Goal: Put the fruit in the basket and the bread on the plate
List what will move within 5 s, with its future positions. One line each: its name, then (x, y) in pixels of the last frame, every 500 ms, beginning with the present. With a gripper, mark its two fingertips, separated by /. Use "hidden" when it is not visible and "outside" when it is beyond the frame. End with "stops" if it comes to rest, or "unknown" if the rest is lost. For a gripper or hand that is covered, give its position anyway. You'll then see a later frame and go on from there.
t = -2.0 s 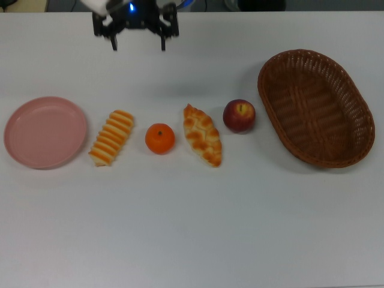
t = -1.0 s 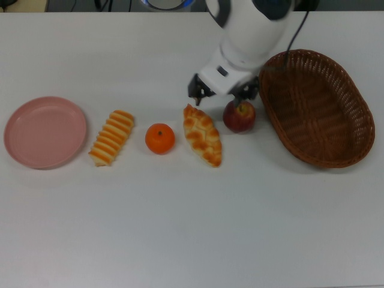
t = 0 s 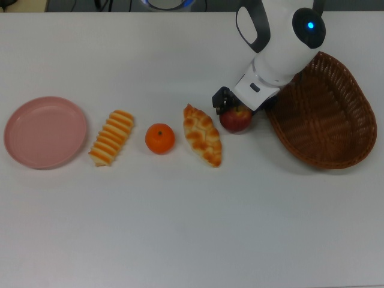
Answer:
red apple: (236, 116) (235, 117) (240, 106) (278, 79) (295, 94) (329, 100) stops
braided bread: (203, 135) (203, 135) (203, 135) (203, 135) (203, 135) (203, 135) (203, 135) (204, 134) (206, 134) (205, 139) (206, 147)
orange: (160, 139) (160, 139) (160, 139) (160, 139) (160, 139) (160, 139) (160, 139) (153, 137) (140, 134) stops
gripper: (221, 111)/(253, 112) (222, 113)/(250, 114) (223, 105)/(255, 107) (262, 73)/(294, 73) (271, 73)/(305, 72) (208, 83)/(244, 89) (167, 113)/(201, 117) (172, 128)/(204, 132) (183, 131)/(212, 134) (191, 134)/(203, 136) (164, 132)/(164, 133)

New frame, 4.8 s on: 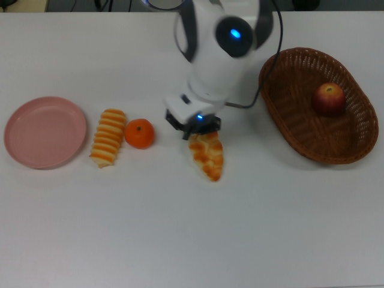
braided bread: (206, 147) (206, 147) (206, 147) (207, 147) (207, 149) (178, 149) (80, 137) (32, 133) (27, 132) stops
gripper: (187, 137)/(188, 137) (120, 120)/(126, 122) (179, 112)/(206, 115) (184, 130)/(216, 134) (192, 138)/(215, 142) (189, 139)/(198, 142) (87, 119)/(98, 123) (32, 117)/(40, 121) (13, 110)/(40, 121) outside/(41, 85) (95, 102)/(134, 107)

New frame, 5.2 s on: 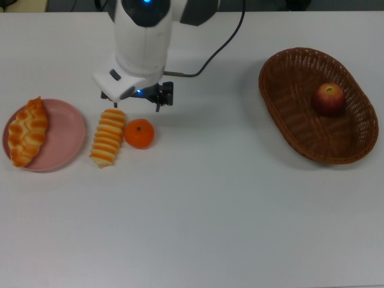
orange: (140, 134) (140, 134) (140, 134) (140, 134) (143, 136) (174, 124) (250, 106) (286, 95) (299, 94) (301, 86) (301, 86)
gripper: (120, 105)/(157, 109) (135, 124)/(170, 129) (131, 126)/(165, 132) (123, 126)/(157, 133) (134, 131)/(160, 136) (148, 125)/(177, 129) (238, 102)/(266, 104) (272, 89)/(299, 90) (278, 89)/(311, 91) (202, 109)/(237, 118) (115, 116)/(150, 127)

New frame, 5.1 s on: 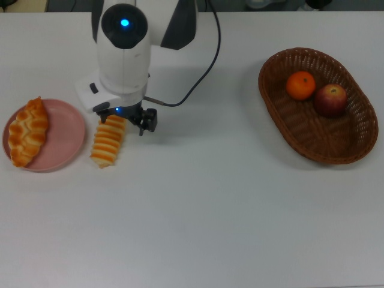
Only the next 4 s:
striped bread roll: (109, 138) (109, 139) (104, 139) (75, 130) (47, 122) (51, 126) (56, 130) stops
gripper: (107, 122)/(142, 133) (97, 130)/(130, 140) (100, 136)/(121, 143) (69, 127)/(82, 132) (48, 121)/(60, 127) (35, 115)/(65, 128) (45, 103)/(81, 115) (94, 61)/(134, 70) (101, 50)/(141, 58)

